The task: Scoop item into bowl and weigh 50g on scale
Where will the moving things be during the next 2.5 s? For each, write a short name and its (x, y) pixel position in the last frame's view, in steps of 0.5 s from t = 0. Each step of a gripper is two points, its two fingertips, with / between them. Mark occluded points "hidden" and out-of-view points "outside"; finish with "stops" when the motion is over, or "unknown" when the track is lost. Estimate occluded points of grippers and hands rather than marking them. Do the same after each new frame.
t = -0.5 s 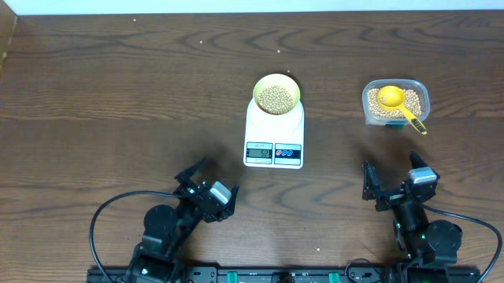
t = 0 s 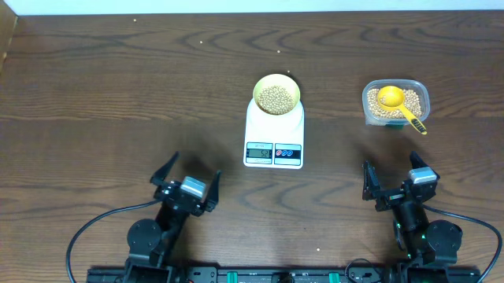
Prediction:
robot's left gripper: (179, 153)/(217, 172) (151, 157)/(192, 160) stops

